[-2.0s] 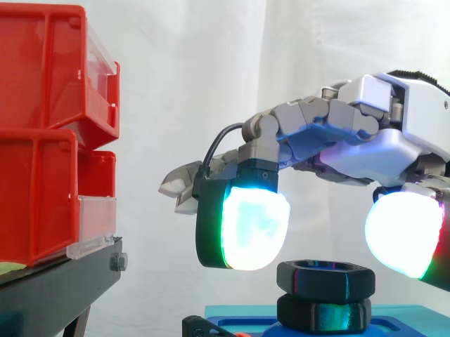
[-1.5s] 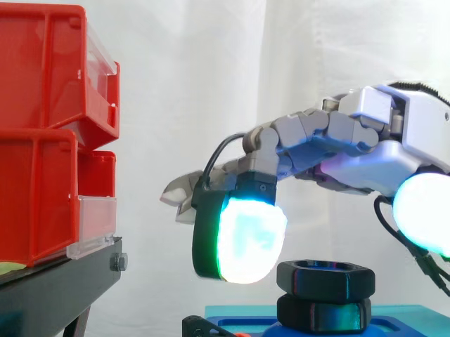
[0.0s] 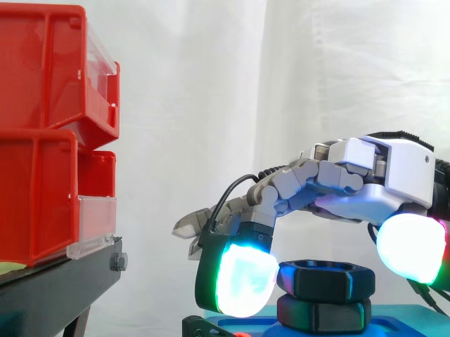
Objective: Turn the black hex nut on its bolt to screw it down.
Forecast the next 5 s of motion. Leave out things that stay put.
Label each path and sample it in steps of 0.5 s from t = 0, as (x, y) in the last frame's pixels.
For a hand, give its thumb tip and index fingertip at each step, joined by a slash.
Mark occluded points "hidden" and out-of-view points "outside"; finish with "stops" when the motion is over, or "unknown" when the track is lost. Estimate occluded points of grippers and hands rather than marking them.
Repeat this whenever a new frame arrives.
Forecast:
robot hand with glowing fingertips: (383, 242)/(246, 310) (385, 253)/(258, 313) (386, 241)/(263, 297) (391, 211)/(256, 273) (394, 207)/(250, 277) (387, 222)/(251, 291) (380, 233)/(254, 300) (376, 234)/(259, 288) (374, 232)/(266, 281) (363, 188)/(253, 234) (359, 198)/(250, 234)

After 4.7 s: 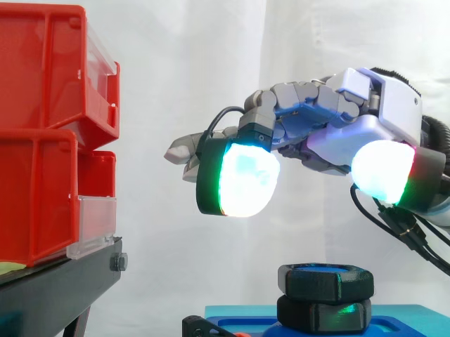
robot hand with glowing fingertips: (357, 166)/(246, 211) (361, 211)/(249, 252) (368, 242)/(253, 286) (371, 256)/(261, 299) (368, 254)/(262, 296) (368, 258)/(265, 295) (380, 265)/(268, 293) (389, 266)/(267, 288) (381, 278)/(265, 284) (373, 290)/(263, 280) (370, 291)/(260, 280)

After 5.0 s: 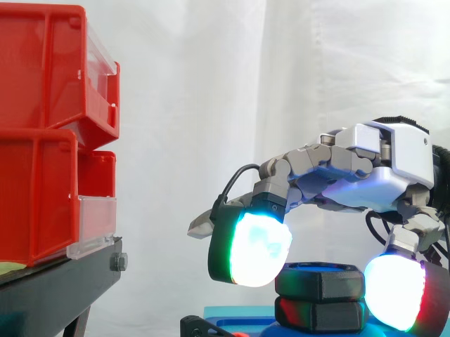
robot hand with glowing fingertips: (370, 291)/(260, 280) (373, 295)/(260, 280) (373, 296)/(261, 281) (384, 244)/(270, 251) (421, 171)/(319, 198) (449, 170)/(402, 194) outside outside outside outside outside

